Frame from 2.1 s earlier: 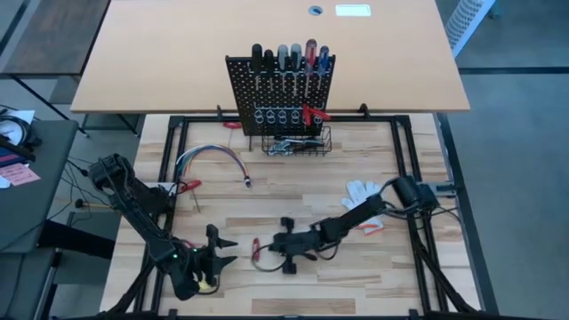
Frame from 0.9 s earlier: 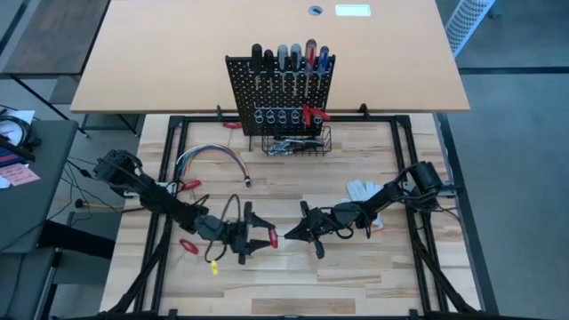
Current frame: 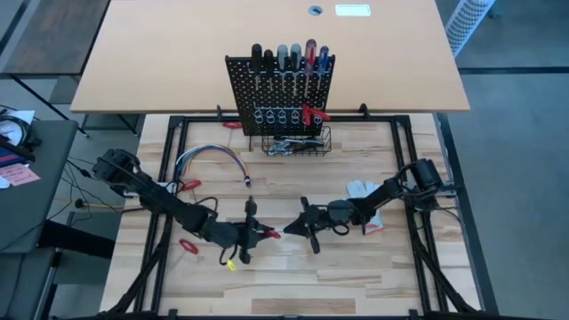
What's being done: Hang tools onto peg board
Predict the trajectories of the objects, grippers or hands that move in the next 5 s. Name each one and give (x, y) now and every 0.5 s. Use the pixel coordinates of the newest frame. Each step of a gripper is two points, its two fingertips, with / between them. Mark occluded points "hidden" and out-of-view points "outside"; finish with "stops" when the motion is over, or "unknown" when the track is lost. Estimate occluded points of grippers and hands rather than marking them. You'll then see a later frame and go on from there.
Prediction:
red T-handle hex key: (278, 233) (272, 227) (271, 227) (270, 225) (280, 217) (299, 154) (293, 111) (294, 114) (295, 116) stops
left gripper: (275, 229)/(272, 236) (269, 222)/(266, 230) (268, 222)/(266, 230) (267, 220)/(265, 229) (259, 211)/(259, 223) (250, 214)/(255, 228) (254, 216)/(258, 228) (254, 216)/(258, 228) (254, 216)/(258, 228) (254, 216)/(258, 228) (228, 226)/(231, 236)
right gripper: (283, 230)/(284, 232) (273, 217)/(275, 234) (271, 219)/(272, 233) (270, 221)/(270, 230) (281, 213)/(279, 219) (303, 155)/(300, 158) (298, 115)/(294, 117) (299, 116)/(295, 119) (300, 116)/(295, 120) (301, 117)/(296, 121) (289, 188)/(283, 203)

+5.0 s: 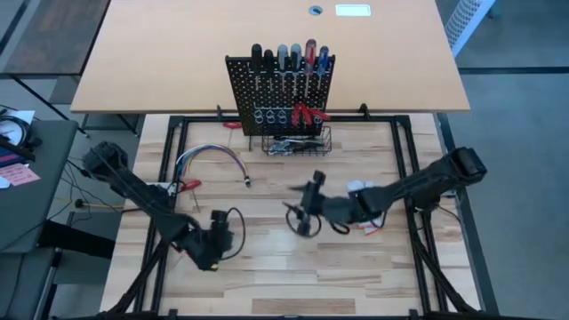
red T-handle hex key: (186, 250) hidden hidden (192, 248) (201, 246) (208, 242) (231, 225) (244, 216) (256, 209) (276, 173) (281, 127)
left gripper: (228, 226)/(231, 236) (192, 236)/(198, 247) (188, 243)/(193, 250) (188, 247)/(192, 251) (196, 246)/(198, 249) (203, 243)/(204, 245) (225, 227)/(227, 229) (241, 216)/(242, 218) (254, 208)/(255, 210) (249, 205)/(252, 212) (245, 205)/(250, 215)
right gripper: (289, 188)/(283, 203) (284, 211)/(281, 225) (283, 211)/(280, 225) (282, 213)/(279, 227) (282, 214)/(278, 229) (282, 214)/(278, 229) (281, 213)/(277, 228) (269, 208)/(265, 221) (261, 204)/(257, 213) (281, 171)/(278, 175) (287, 127)/(283, 130)

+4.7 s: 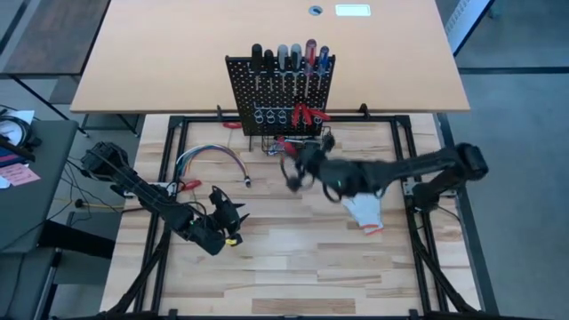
red T-handle hex key: (286, 148) (278, 113) (280, 108) (279, 110) (280, 110) (283, 110) (283, 109) (282, 113) stops
left gripper: (245, 204)/(250, 213) (245, 205)/(250, 216) (245, 206)/(250, 216) (245, 206)/(250, 216) (245, 206)/(250, 216) (245, 206)/(250, 216) (245, 206)/(250, 216) (245, 206)/(250, 216) (239, 207)/(244, 216) (208, 197)/(217, 205) (194, 192)/(207, 198)
right gripper: (292, 148)/(288, 151) (284, 113)/(280, 116) (284, 107)/(281, 110) (283, 109)/(279, 112) (284, 108)/(281, 112) (286, 108)/(283, 111) (287, 106)/(283, 109) (289, 104)/(282, 109) (290, 123)/(280, 132) (294, 198)/(287, 210) (294, 215)/(289, 228)

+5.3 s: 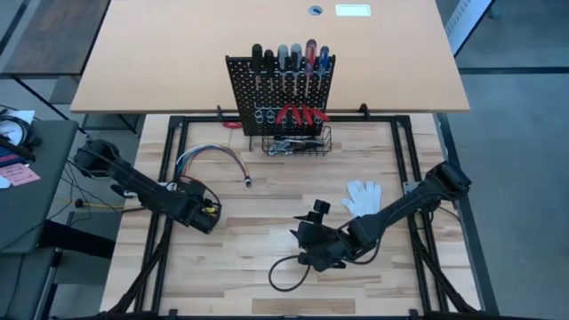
red T-handle hex key: hidden hidden (192, 190) (196, 191) (218, 198) (239, 204) (246, 208) (246, 209) (249, 211) (253, 211) (257, 211)
left gripper: (188, 189)/(203, 195) (187, 190)/(202, 191) (187, 192)/(200, 189) (195, 196)/(201, 193) (217, 201)/(222, 200) (238, 207)/(242, 207) (243, 211)/(246, 212) (243, 212)/(245, 213) (245, 213)/(247, 214) (250, 212)/(251, 213) (255, 211)/(256, 212)
right gripper: (294, 217)/(290, 230) (294, 217)/(289, 231) (293, 218)/(289, 232) (293, 218)/(288, 232) (293, 218)/(288, 232) (293, 219)/(289, 233) (295, 224)/(292, 237) (295, 221)/(290, 234) (296, 216)/(291, 229) (291, 208)/(286, 219) (280, 205)/(276, 216)

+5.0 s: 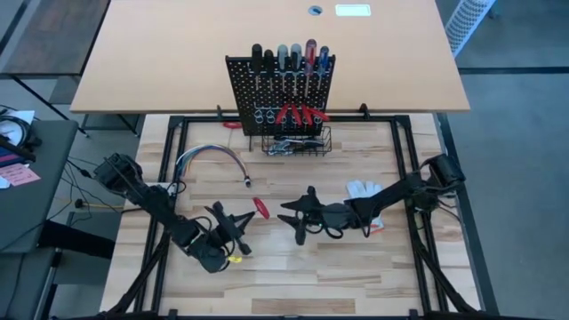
red T-handle hex key: (257, 211) (260, 208) (264, 192) (268, 175) (268, 135) (268, 109) (270, 107) (270, 110) hidden hidden (269, 117)
left gripper: (255, 211)/(256, 212) (258, 208)/(259, 211) (254, 210)/(256, 215) (250, 212)/(253, 220) (247, 212)/(251, 220) (244, 212)/(249, 220) (244, 212)/(249, 220) (244, 212)/(249, 220) (244, 212)/(249, 220) (236, 201)/(242, 208) (223, 182)/(229, 188)
right gripper: (280, 205)/(276, 216) (268, 206)/(261, 221) (271, 191)/(267, 200) (275, 175)/(272, 179) (274, 136)/(270, 139) (274, 110)/(270, 113) (275, 106)/(271, 110) (274, 107)/(270, 111) (275, 108)/(268, 114) (279, 147)/(272, 155) (284, 212)/(280, 223)

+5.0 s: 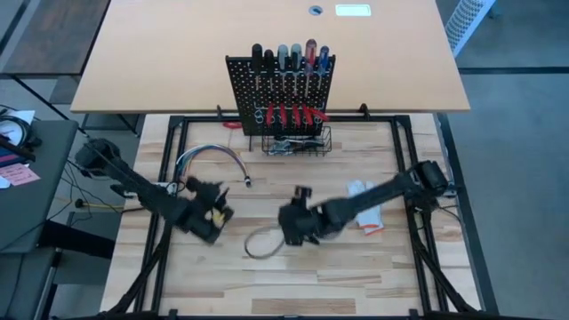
red T-handle hex key: (231, 129) (231, 129) (231, 129) (231, 129) (231, 129) (223, 125) (229, 137) (236, 151) (244, 168) (246, 173) (248, 176)
left gripper: (223, 182)/(229, 188) (221, 162)/(228, 169) (219, 142)/(227, 151) (221, 132)/(230, 141) (229, 140)/(231, 141) (219, 135)/(221, 137) (221, 148)/(223, 150) (225, 162)/(226, 165) (232, 176)/(233, 179) (234, 181)/(234, 182) (236, 182)/(236, 184)
right gripper: (284, 212)/(280, 223) (283, 219)/(280, 232) (283, 227)/(280, 240) (282, 231)/(280, 244) (283, 232)/(280, 245) (283, 232)/(280, 245) (280, 228)/(277, 240) (276, 216)/(272, 229) (267, 185)/(261, 196) (259, 173)/(253, 182) (255, 172)/(249, 181)

